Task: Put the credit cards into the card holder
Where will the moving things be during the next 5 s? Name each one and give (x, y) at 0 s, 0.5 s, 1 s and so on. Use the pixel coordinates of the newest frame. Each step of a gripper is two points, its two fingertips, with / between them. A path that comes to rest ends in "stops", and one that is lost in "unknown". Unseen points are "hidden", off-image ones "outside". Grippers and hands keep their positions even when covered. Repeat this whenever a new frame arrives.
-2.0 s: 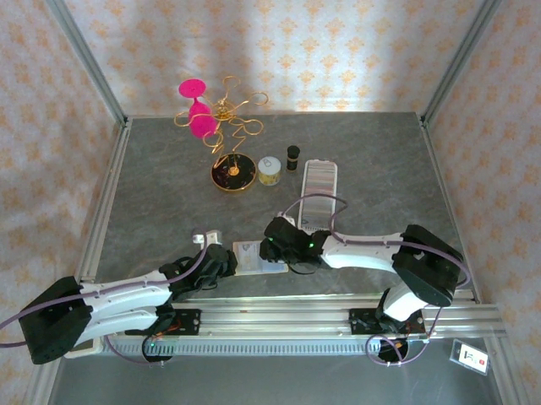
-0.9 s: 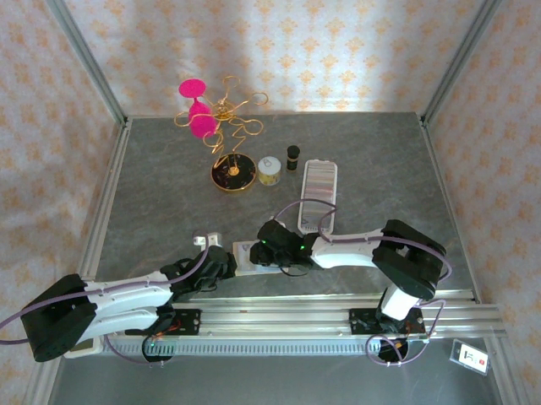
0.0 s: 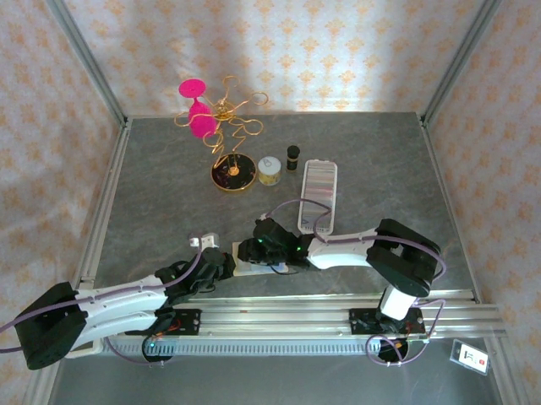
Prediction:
robot's left gripper: (231, 259)/(233, 259) (223, 255)/(226, 255) (216, 253)/(219, 251) (225, 250)/(232, 248) (233, 250)/(238, 249) (233, 251)/(239, 250) stops
robot's right gripper: (240, 252)/(249, 254) (227, 248)/(236, 249) (212, 209)/(221, 209) (275, 202)/(284, 192) (325, 209)/(328, 197) (316, 213)/(317, 199) (314, 217)/(315, 200) (314, 217)/(315, 196) (312, 222)/(312, 205) (313, 217)/(313, 208) (315, 213)/(315, 208)

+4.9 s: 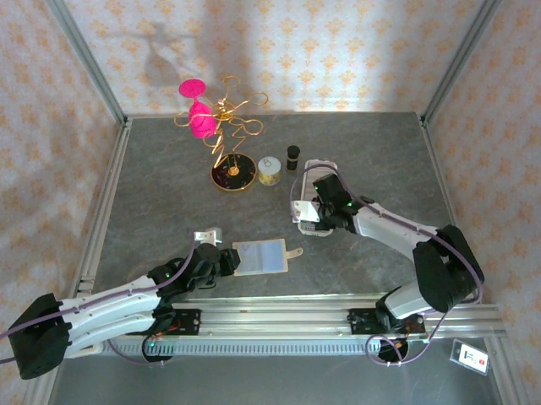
silver credit card: hidden hidden (300, 209) (291, 218) (277, 245) (272, 247) (268, 249) (264, 251) (262, 254) stops
robot's right gripper: (315, 214)/(315, 208) (316, 211)/(316, 210) (305, 212)/(305, 212) (296, 217)/(296, 217) (282, 239)/(282, 239) (275, 247)/(275, 247) (271, 247)/(271, 247) (270, 246)/(270, 246) (268, 251)/(268, 251) stops

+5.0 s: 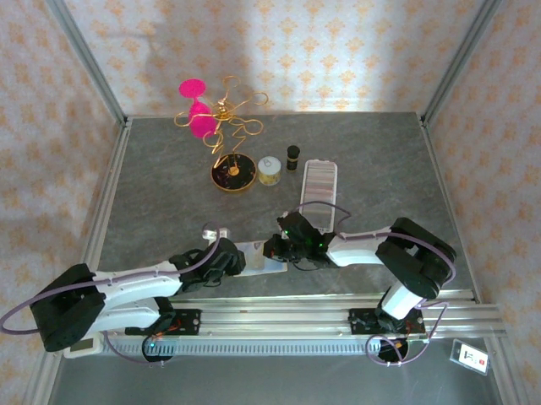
robot's right gripper: (264, 252)/(264, 252) (262, 252)/(262, 252) (256, 253)/(262, 254) (259, 255)/(261, 255) (255, 255)/(257, 255) (260, 249)/(267, 249) (271, 255)/(281, 255) (263, 255)/(273, 255) (256, 257)/(266, 258) (253, 251)/(263, 253) (246, 251)/(255, 252)

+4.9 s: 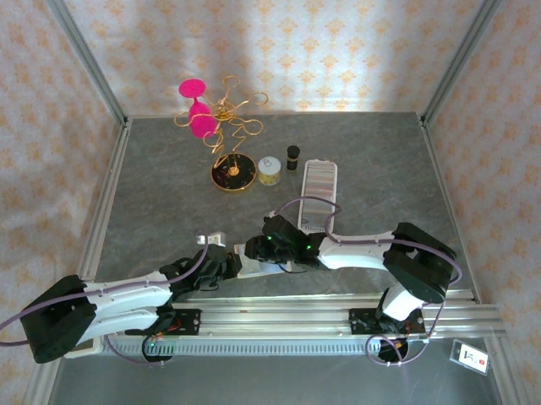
robot's left gripper: (237, 260)/(240, 259) (236, 261)/(239, 260) (236, 261)/(239, 260) (236, 261)/(239, 260) (236, 261)/(239, 260) (236, 261)/(239, 260) (235, 261)/(240, 260) (231, 257)/(234, 256) (211, 252)/(215, 251) (206, 252)/(215, 248) (227, 256)/(237, 253)
robot's right gripper: (247, 250)/(257, 251) (255, 249)/(266, 251) (268, 253)/(282, 255) (263, 255)/(278, 256) (256, 256)/(271, 257) (248, 253)/(263, 256) (243, 252)/(257, 255) (238, 248)/(251, 252) (229, 251)/(242, 255) (225, 226)/(239, 227) (291, 193)/(306, 177)

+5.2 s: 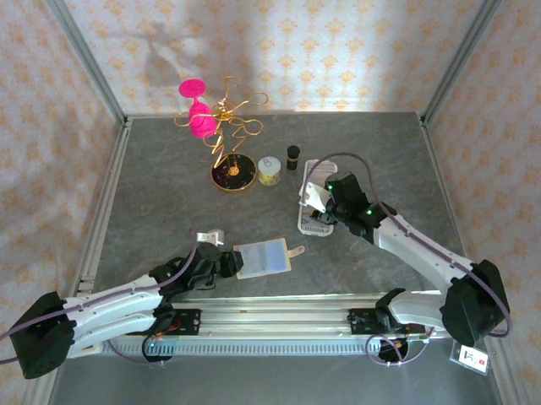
silver credit card: (316, 220) (316, 220) hidden hidden hidden hidden hidden (309, 210) (292, 219) (280, 233) (275, 241)
robot's right gripper: (314, 208)/(322, 190) (317, 217)/(319, 199) (313, 220)/(314, 200) (317, 219)/(316, 205) (317, 214)/(317, 212) (318, 213)/(318, 212) (320, 211)/(320, 211) (318, 211)/(318, 211) (297, 205)/(297, 205) (285, 237)/(285, 237) (280, 243)/(280, 243)

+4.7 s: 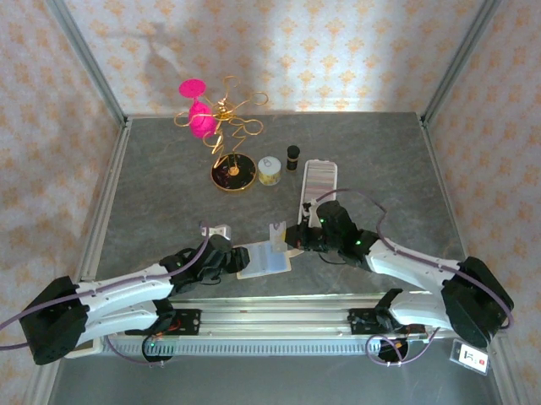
silver credit card: (278, 237) (273, 243) (268, 250) (265, 249) (265, 248) (265, 252) (263, 256) (260, 256) (262, 256) (258, 256) (254, 257)
robot's right gripper: (283, 236)/(283, 236) (278, 244)/(278, 244) (272, 252)/(272, 252) (270, 247)/(270, 247) (271, 246)/(271, 246) (270, 251)/(270, 251) (267, 256)/(267, 256) (264, 256)/(264, 256) (265, 256)/(265, 256) (261, 257)/(261, 257) (258, 257)/(258, 257)

